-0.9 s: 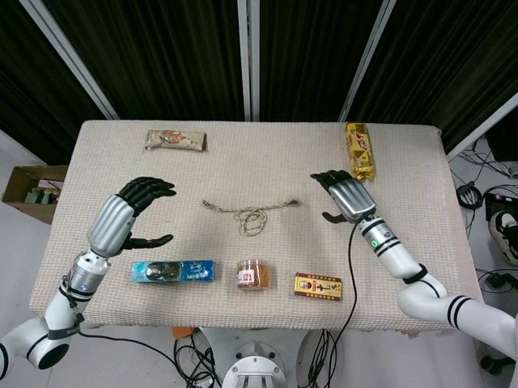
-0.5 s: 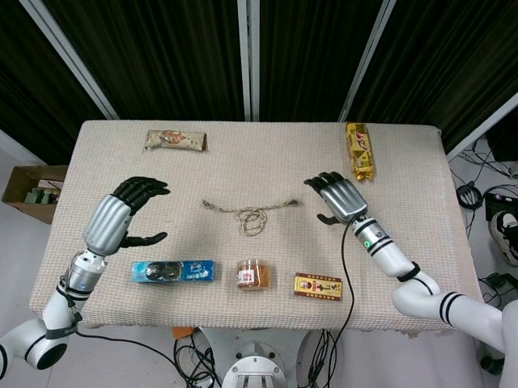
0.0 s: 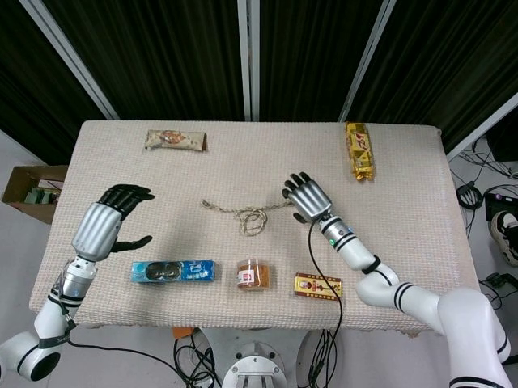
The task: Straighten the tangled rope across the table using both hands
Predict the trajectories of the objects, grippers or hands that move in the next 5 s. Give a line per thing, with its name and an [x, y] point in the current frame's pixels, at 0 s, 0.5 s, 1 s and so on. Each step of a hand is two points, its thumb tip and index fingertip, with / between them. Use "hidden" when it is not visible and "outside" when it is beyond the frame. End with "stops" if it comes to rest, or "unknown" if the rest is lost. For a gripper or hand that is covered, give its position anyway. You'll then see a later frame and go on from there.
braided beige rope: [251, 214] [251, 214] [251, 214] [252, 213] [257, 213] [267, 213] [269, 213] [269, 213] [272, 213] [268, 210] [265, 207]
left hand: [151, 238]/[155, 196] [147, 241]/[149, 201] [144, 242]/[145, 202] [149, 235]/[151, 198] [187, 217]/[193, 190] [226, 219]/[233, 201] [228, 214]/[231, 206] [221, 210]/[223, 205] [197, 203]/[198, 198] [163, 204]/[164, 199] [140, 209]/[141, 204]
right hand: [294, 214]/[284, 195] [282, 210]/[275, 197] [279, 207]/[275, 200] [285, 201]/[281, 194] [312, 191]/[308, 184] [338, 191]/[335, 183] [341, 192]/[338, 184] [344, 192]/[342, 185] [361, 193]/[361, 186] [382, 196]/[383, 189] [395, 201]/[395, 194]

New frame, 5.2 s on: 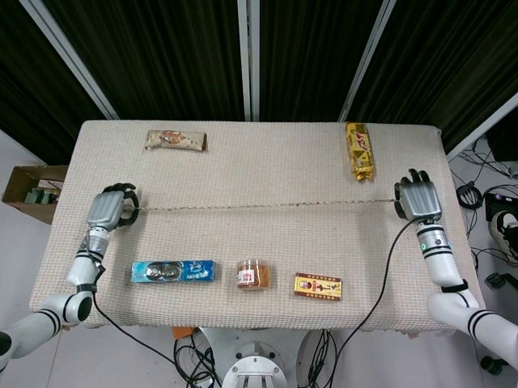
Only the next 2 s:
braided beige rope: [265, 205] [260, 209] [259, 214] stops
left hand: [136, 210]/[137, 206] [135, 212]/[135, 208] [135, 212]/[137, 208] [134, 217]/[133, 191] [71, 234]/[59, 197]
right hand: [397, 203]/[397, 196] [389, 209]/[389, 202] [386, 213]/[385, 203] [397, 213]/[395, 183] [456, 231]/[459, 192]

